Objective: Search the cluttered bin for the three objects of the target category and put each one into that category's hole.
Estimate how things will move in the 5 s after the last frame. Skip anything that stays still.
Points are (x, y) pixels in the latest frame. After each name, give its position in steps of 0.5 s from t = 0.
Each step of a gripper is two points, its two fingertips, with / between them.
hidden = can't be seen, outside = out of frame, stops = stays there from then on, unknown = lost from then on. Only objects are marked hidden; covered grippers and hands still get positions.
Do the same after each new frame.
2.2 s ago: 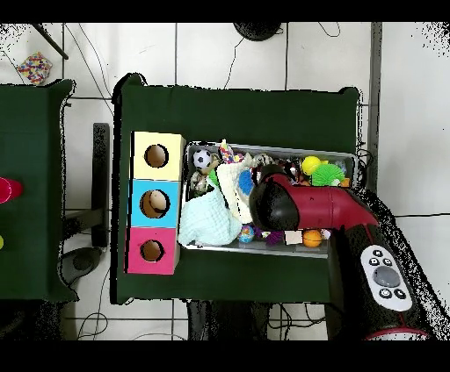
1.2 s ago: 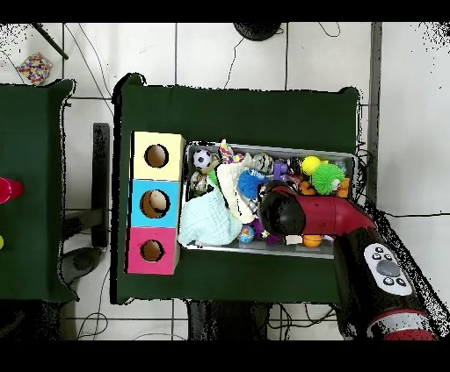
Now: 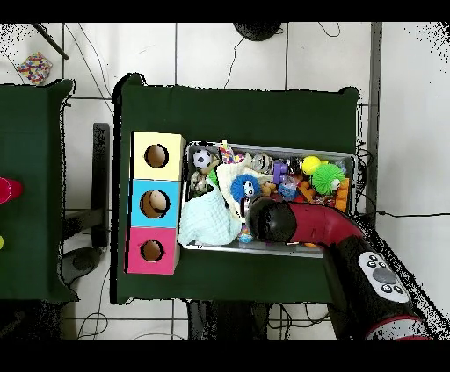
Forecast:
gripper: (247, 201)/(261, 200) (233, 201)/(246, 200) (224, 200)/(237, 199) (213, 191)/(227, 188) (212, 183)/(226, 179) (227, 174)/(241, 171) (247, 168)/(261, 166) (255, 168)/(270, 165) (256, 175)/(270, 172) (254, 178)/(268, 175) (251, 179)/(265, 176)

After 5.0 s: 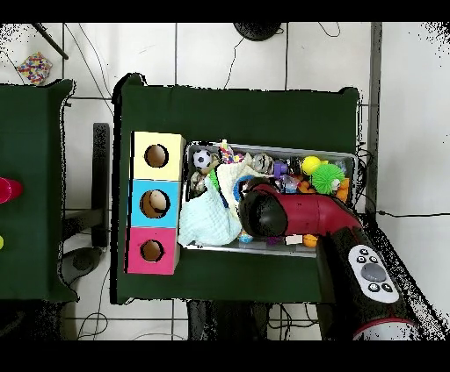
gripper: (251, 179)/(265, 176) (249, 183)/(263, 181) (245, 189)/(258, 187) (244, 190)/(257, 188) (250, 189)/(251, 189) (245, 188)/(245, 188) stops

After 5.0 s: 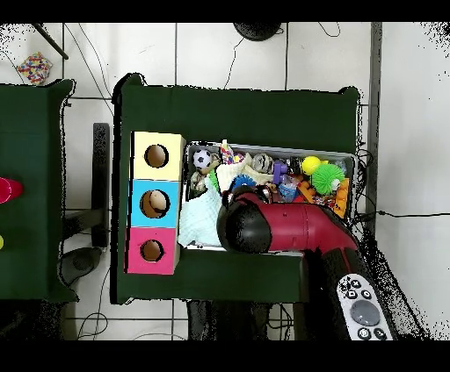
blue spiky ball: (243, 189) (244, 188) (244, 187) (238, 188) (232, 188) (228, 189) (218, 194) (208, 199) (205, 207) (202, 215) (203, 216)
gripper: (247, 186)/(247, 186) (247, 185)/(247, 185) (249, 182)/(249, 182) (242, 185)/(242, 185) (235, 186)/(235, 186) (232, 186)/(232, 186) (217, 191)/(217, 191) (210, 197)/(210, 197) (205, 203)/(205, 203) (203, 213)/(203, 213) (205, 214)/(205, 214)

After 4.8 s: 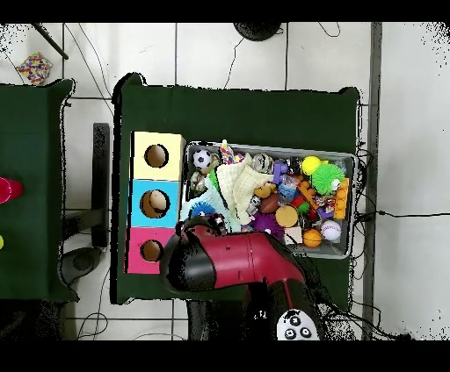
blue spiky ball: (202, 215) (204, 216) (202, 215) (201, 213) (202, 213) (203, 213) (204, 213) (203, 213) (203, 213) (202, 215) (200, 227)
gripper: (204, 214)/(204, 214) (206, 215)/(206, 215) (204, 214)/(204, 214) (202, 212)/(202, 212) (202, 211)/(202, 211) (205, 211)/(205, 211) (205, 211)/(205, 211) (204, 212)/(204, 212) (204, 212)/(204, 212) (205, 213)/(205, 213) (203, 225)/(203, 225)

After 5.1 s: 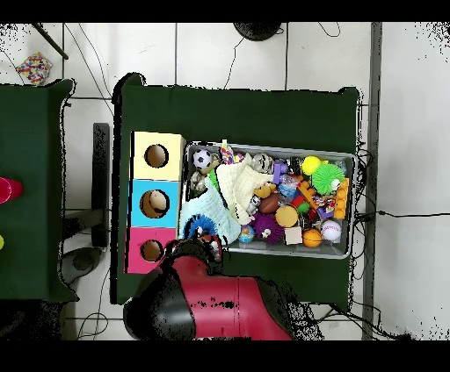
blue spiky ball: (200, 230) (200, 248) (200, 256) (198, 258) (196, 261) (190, 266) (174, 273) (165, 278) (165, 279) (162, 283) (151, 295)
gripper: (203, 229)/(203, 229) (202, 252)/(202, 252) (202, 256)/(202, 256) (201, 258)/(201, 258) (199, 261)/(199, 261) (189, 266)/(189, 266) (174, 272)/(174, 272) (161, 278)/(161, 278) (162, 279)/(162, 279) (164, 283)/(164, 283) (150, 293)/(150, 293)

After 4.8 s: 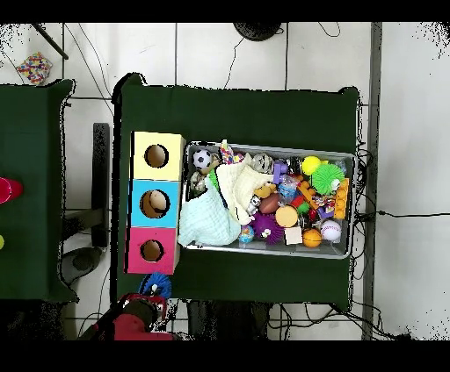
blue spiky ball: (156, 287) (143, 307) (138, 291) (135, 272) (138, 252) (147, 243) (153, 240) (154, 243) (149, 255) (140, 272) (144, 270)
gripper: (156, 287)/(156, 287) (143, 306)/(143, 306) (139, 303)/(139, 303) (131, 269)/(131, 269) (137, 249)/(137, 249) (146, 241)/(146, 241) (156, 239)/(156, 239) (156, 241)/(156, 241) (147, 260)/(147, 260) (136, 274)/(136, 274) (143, 272)/(143, 272)

